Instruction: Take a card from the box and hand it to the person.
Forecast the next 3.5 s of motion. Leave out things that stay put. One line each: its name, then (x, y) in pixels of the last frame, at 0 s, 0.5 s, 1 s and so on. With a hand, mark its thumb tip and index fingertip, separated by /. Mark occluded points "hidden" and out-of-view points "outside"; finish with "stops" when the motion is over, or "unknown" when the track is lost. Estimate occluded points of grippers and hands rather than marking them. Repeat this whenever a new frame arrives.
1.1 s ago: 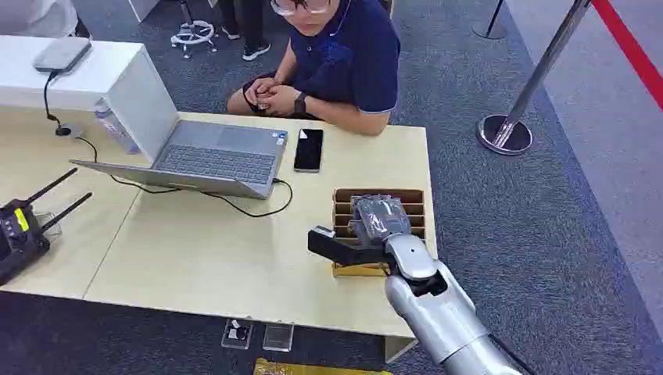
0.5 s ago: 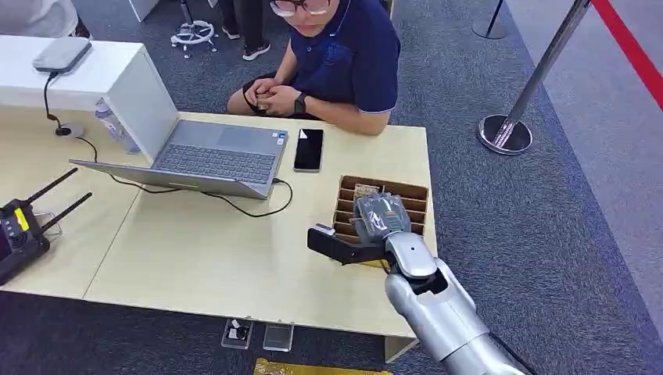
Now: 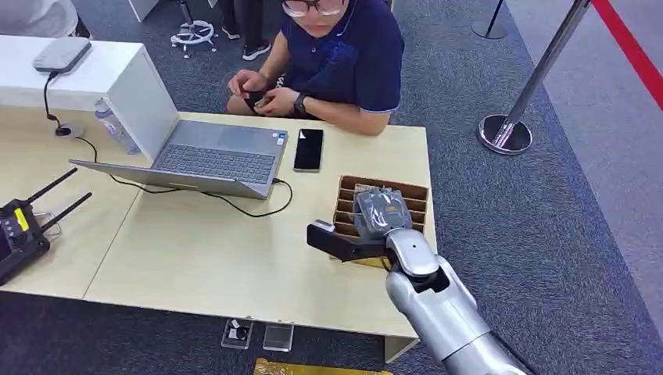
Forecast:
small thin card: hidden (375, 169) (370, 108) (355, 122) (353, 128) (321, 114) (289, 99) (269, 90)
five-fingered robot hand: (360, 211)/(365, 199) (376, 173)/(378, 162) (373, 113)/(372, 102) (358, 127)/(356, 117) (358, 134)/(356, 122) (392, 138)/(412, 102) (426, 142)/(467, 82) (446, 144)/(500, 70)
human hand on the left: (247, 87)/(243, 97) (287, 105)/(284, 113) (341, 103)/(331, 117) (347, 116)/(345, 126) (344, 125)/(343, 133) (318, 109)/(314, 115) (292, 93)/(285, 98) (277, 83)/(267, 87)

